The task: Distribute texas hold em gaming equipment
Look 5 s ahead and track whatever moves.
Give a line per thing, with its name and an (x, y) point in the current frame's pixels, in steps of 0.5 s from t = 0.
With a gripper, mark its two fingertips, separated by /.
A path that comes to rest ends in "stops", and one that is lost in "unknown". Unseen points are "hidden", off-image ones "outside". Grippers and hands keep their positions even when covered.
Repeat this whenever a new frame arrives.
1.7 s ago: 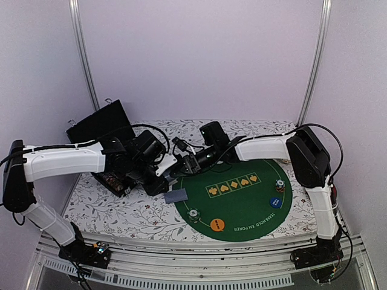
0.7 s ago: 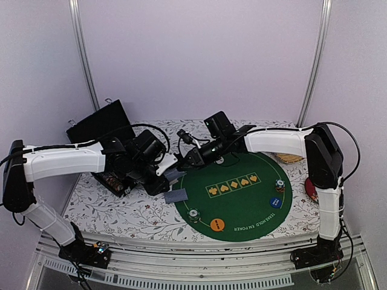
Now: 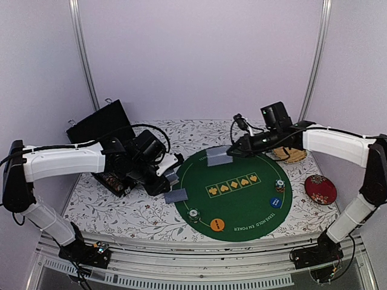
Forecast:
blue-backed playing card: (219, 156) (240, 182) (261, 208) (270, 219) stops
blue-backed playing card: (171, 176) (171, 176) (171, 176) (171, 172) (173, 169) (174, 170) (174, 170) (174, 171) (174, 171) (176, 170) (183, 166)
right gripper: (227, 152)/(227, 153) (247, 175)/(252, 181) (268, 199)/(276, 209) (257, 176)/(267, 185) (214, 150)/(220, 156) (187, 154)/(189, 159) (179, 160)/(179, 166) (173, 163)/(175, 169) (172, 166)/(174, 170) (178, 164)/(179, 166) (188, 158)/(189, 160)

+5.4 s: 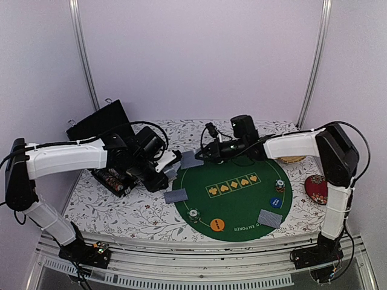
blue-backed playing card: (192, 159) (172, 191) (172, 194) stops
blue-backed playing card: (169, 172) (165, 169) (164, 169) (165, 169) (166, 168) (166, 167) (166, 167) (167, 166) (176, 163) (209, 158) (241, 186)
right gripper: (195, 156)/(195, 158) (175, 187)/(176, 189) (174, 185)/(183, 192) (177, 168)/(183, 175) (175, 159)/(178, 163) (166, 161)/(168, 166) (165, 161)/(167, 165) (170, 162)/(170, 164) (182, 158)/(183, 159) (218, 154)/(219, 155) (250, 182)/(250, 184)

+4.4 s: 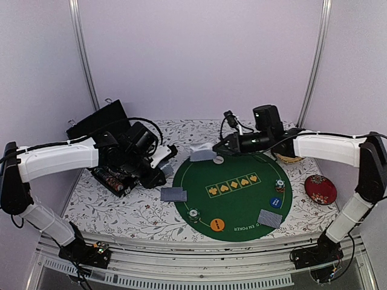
blue-backed playing card: (203, 152) (235, 181) (267, 209) (269, 214) stops
two of diamonds card: (166, 167) (167, 168) (168, 169) (168, 169) (169, 169) (171, 168) (172, 167) (172, 167) (176, 164) (184, 159) (211, 149)
right gripper: (212, 148)/(213, 150) (243, 177)/(244, 179) (275, 206)/(275, 207) (274, 179)/(280, 185) (253, 162)/(260, 169) (214, 160)/(219, 166) (175, 158)/(177, 164) (170, 161)/(171, 165) (177, 160)/(177, 161) (188, 152)/(188, 154) (214, 144)/(215, 146)

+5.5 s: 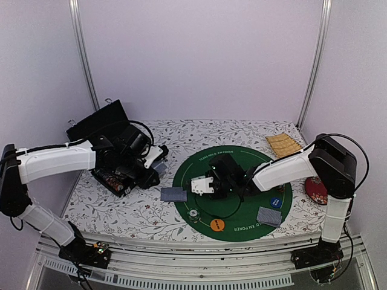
two of clubs card: (160, 167) (160, 166) (160, 166) (160, 166) (161, 163) (162, 162) (163, 164) (168, 161) (182, 152) (214, 152) (220, 180)
right gripper: (202, 186)/(204, 188) (201, 190)/(209, 197) (200, 188)/(210, 202) (190, 174)/(202, 196) (190, 144)/(198, 133) (167, 152)/(169, 156) (161, 158)/(163, 162) (170, 156)/(171, 158) (188, 146)/(188, 147) (217, 151)/(218, 152) (221, 182)/(223, 184)

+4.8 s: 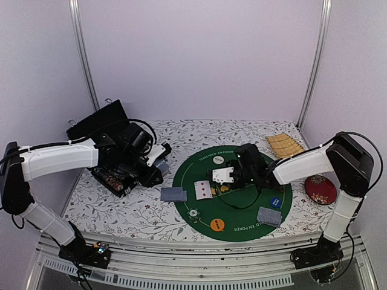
two of clubs card: (221, 176) (219, 185) stops
four of clubs card: (161, 166) (161, 166) (161, 166) (161, 166) (162, 166) (162, 166) (162, 166) (164, 165) (174, 157) (219, 159) (238, 164)
right gripper: (219, 178)/(221, 179) (222, 187)/(225, 190) (220, 184)/(228, 197) (217, 173)/(224, 198) (196, 155)/(200, 168) (172, 155)/(174, 160) (159, 160)/(162, 165) (166, 160)/(166, 162) (176, 152)/(177, 153) (221, 157)/(222, 158) (239, 165)/(240, 167)

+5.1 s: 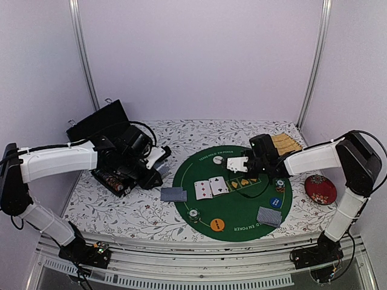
four of clubs card: (237, 166) (234, 180) stops
blue-backed playing card: (161, 168) (161, 168) (161, 168) (161, 168) (161, 168) (161, 168) (162, 168) (162, 168) (163, 168) (167, 165) (199, 145)
right gripper: (237, 167)/(239, 169) (238, 182)/(241, 186) (237, 182)/(243, 193) (219, 159)/(226, 154) (197, 138)/(203, 124) (176, 150)/(180, 147) (159, 161)/(162, 165) (161, 159)/(163, 164) (162, 159)/(164, 163) (169, 157)/(169, 159) (202, 139)/(203, 141)

